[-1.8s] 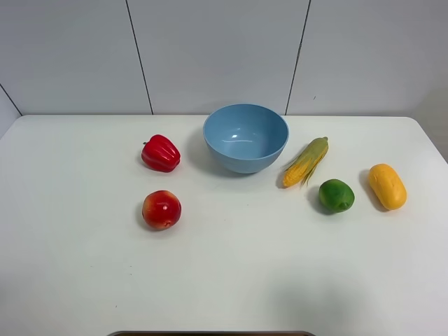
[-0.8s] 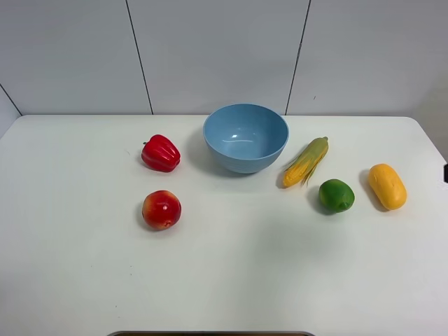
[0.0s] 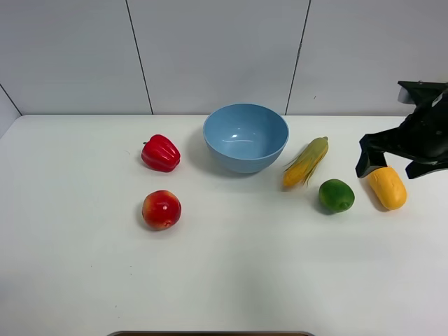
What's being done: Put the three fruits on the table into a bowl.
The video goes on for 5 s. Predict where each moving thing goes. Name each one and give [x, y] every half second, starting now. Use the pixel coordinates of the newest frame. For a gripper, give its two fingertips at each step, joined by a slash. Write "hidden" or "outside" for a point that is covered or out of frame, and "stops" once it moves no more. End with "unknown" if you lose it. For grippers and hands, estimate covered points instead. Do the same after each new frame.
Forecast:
green lime: [336, 196] [336, 196] [336, 196] [336, 196] [335, 195] [335, 195] [335, 195] [335, 195] [338, 188] [341, 135] [291, 119]
right gripper: [359, 176]/[409, 177] [331, 192]/[379, 194] [324, 189]/[370, 191] [314, 195]/[360, 192] [307, 203]/[353, 197] [308, 207]/[352, 200] [311, 208]/[351, 200] [314, 208]/[351, 199] [317, 201]/[354, 190] [316, 145]/[358, 136] [269, 129]/[308, 119]

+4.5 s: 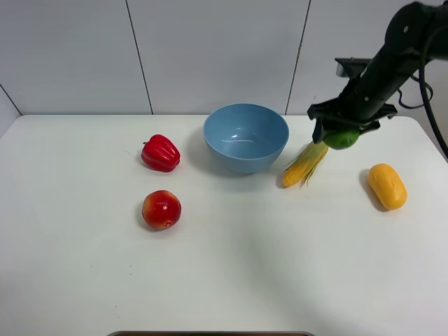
green lime: [341, 132] [289, 119] [262, 121] [255, 137] [254, 145] [256, 144] [250, 153] stops
right gripper: [316, 142]/[358, 133] [267, 128]/[306, 119] [242, 130]/[278, 121] [238, 136]/[270, 129] [235, 134]/[266, 128] [234, 130]/[268, 124] [258, 108]/[296, 97] [303, 67]/[346, 58] [359, 115]/[407, 109] [379, 148]/[427, 143] [378, 161]/[426, 161]

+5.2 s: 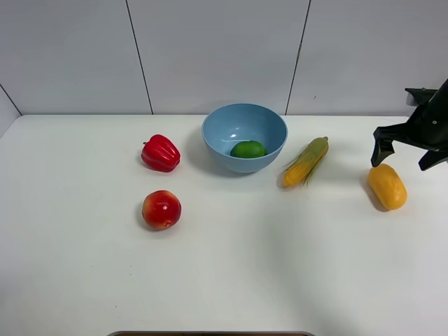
yellow mango: [387, 186] [387, 186] [387, 186] [387, 186] [388, 187] [387, 186] [388, 177] [372, 143] [324, 106] [290, 91] [273, 105]
right gripper: [374, 166]/[422, 169] [366, 182]/[411, 185] [363, 192]/[408, 194] [360, 197]/[407, 196] [367, 198]/[405, 196] [370, 198]/[402, 194] [370, 188]/[404, 185] [353, 154]/[390, 151] [307, 121]/[343, 113] [274, 107]/[309, 96] [259, 116]/[294, 106]

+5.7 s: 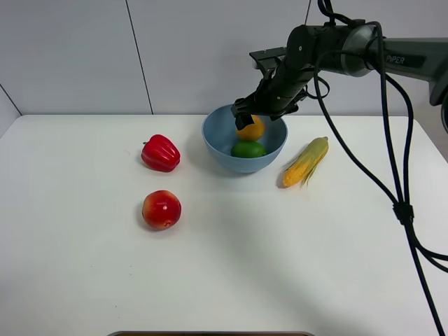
yellow mango: [251, 124] [255, 131] [262, 138] stops
right gripper: [239, 129]/[272, 120] [248, 118]/[285, 108] [287, 102]/[333, 89] [330, 90]/[386, 73] outside outside outside outside outside outside outside

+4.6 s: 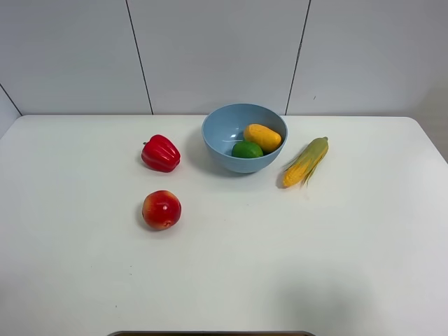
left gripper: outside outside outside [31, 170]/[88, 171] [89, 164]/[141, 168] [117, 178]/[169, 180] [125, 190]/[174, 193] [130, 201]/[179, 203] [132, 216]/[180, 218] [135, 221]/[178, 223] [140, 219]/[178, 222]

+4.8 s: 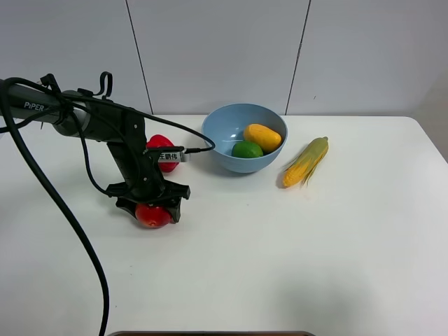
red pomegranate: [155, 209] [158, 207] [169, 164] [181, 122] [198, 108] [218, 111] [227, 120] [228, 124] [227, 137] [229, 132] [230, 128]
left gripper: [139, 219]/[176, 222] [142, 217]/[180, 219] [152, 175]/[193, 175] [163, 132]/[206, 131] [180, 117]/[223, 116] [200, 117]/[242, 117] [209, 125]/[250, 126] [209, 130]/[250, 131] [205, 130]/[252, 135] [185, 120]/[232, 130] [135, 103]/[186, 120]

